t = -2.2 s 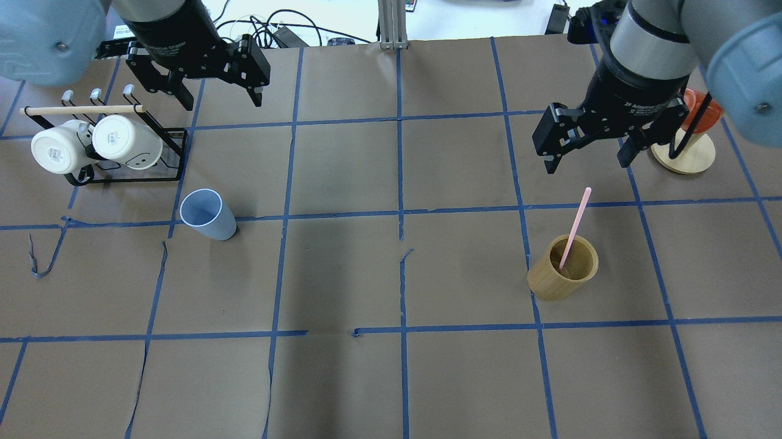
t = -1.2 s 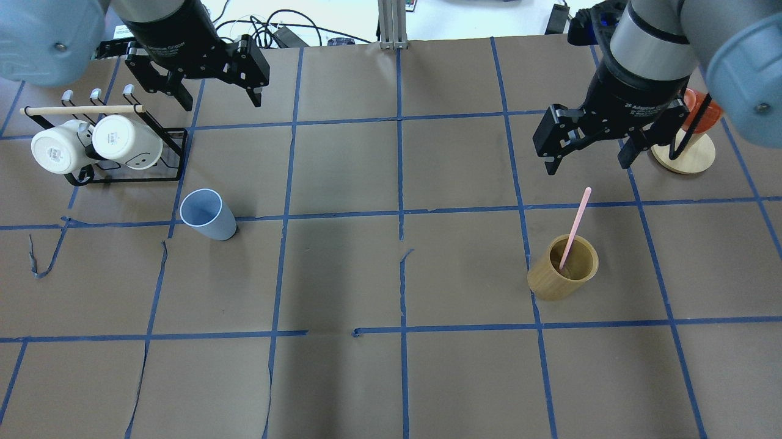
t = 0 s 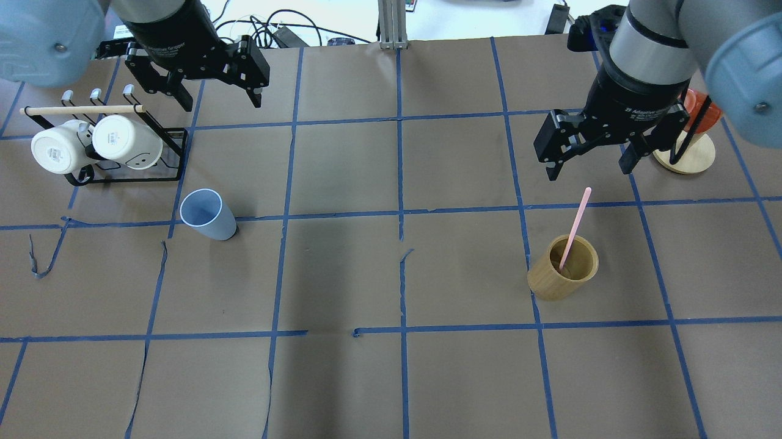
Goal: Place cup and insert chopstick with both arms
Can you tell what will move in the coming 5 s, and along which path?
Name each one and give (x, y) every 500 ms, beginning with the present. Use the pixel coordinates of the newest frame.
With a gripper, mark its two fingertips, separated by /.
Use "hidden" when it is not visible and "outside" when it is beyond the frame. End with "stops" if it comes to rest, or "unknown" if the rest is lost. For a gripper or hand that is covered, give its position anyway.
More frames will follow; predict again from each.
light blue cup: (208, 215) (208, 215) (208, 215) (208, 215) (208, 215) (208, 215) (207, 216) (209, 215) (237, 199) (305, 175) (374, 151)
robot's left gripper: (193, 107)/(256, 102) (193, 107)/(256, 103) (195, 111)/(258, 106) (196, 116)/(258, 113) (197, 162)/(248, 161) (196, 214)/(241, 214) (211, 221)/(235, 221) (222, 214)/(224, 214) (271, 192)/(274, 192) (349, 171)/(352, 170) (390, 139)/(392, 138)
robot's right gripper: (553, 174)/(620, 168) (553, 175)/(620, 170) (553, 175)/(621, 170) (553, 175)/(620, 169) (552, 171)/(618, 164) (546, 151)/(607, 146) (557, 189)/(613, 188) (560, 200)/(603, 200) (568, 201)/(592, 201) stops

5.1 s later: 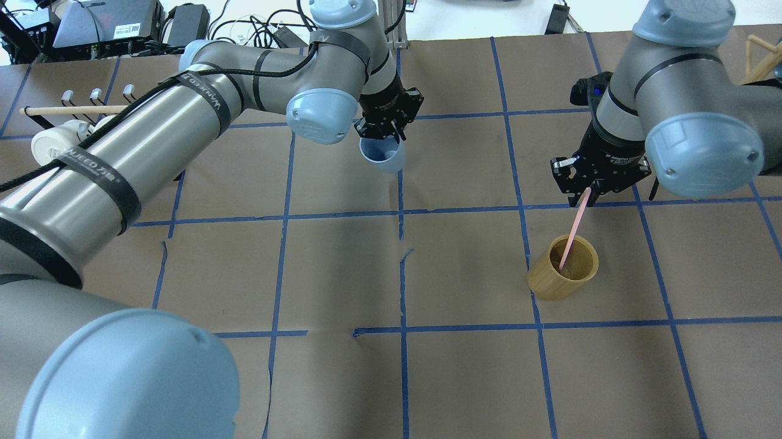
light blue cup: (382, 148) (400, 161) (406, 160) stops
pink chopstick: (571, 239) (571, 240) (575, 232) (579, 211) (569, 166) (505, 134) (443, 120) (417, 109) (416, 118) (419, 134) (426, 140)
robot's left gripper: (396, 139)/(397, 138) (409, 154)/(417, 150) (379, 144)/(414, 125) (343, 109)/(389, 89) (277, 114)/(333, 102) (240, 152)/(299, 143) (220, 158)/(280, 149) stops
robot's right gripper: (573, 201)/(589, 201) (577, 200)/(585, 200) (581, 192)/(587, 192) (586, 166)/(591, 166) (593, 115)/(600, 115) (511, 78)/(517, 78) (428, 76)/(434, 77) (423, 68)/(429, 68) (421, 63)/(428, 63) (412, 67)/(439, 68) (413, 79)/(470, 80)

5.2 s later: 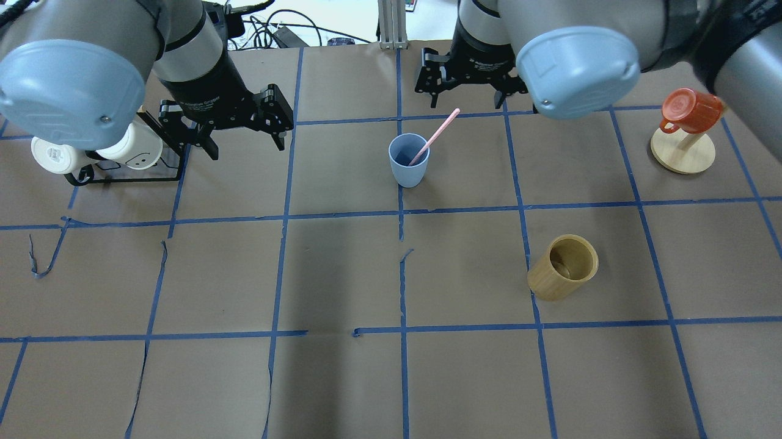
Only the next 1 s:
robot's right gripper: (437, 102)/(496, 103) (512, 134)/(575, 133) (530, 150)/(595, 149)

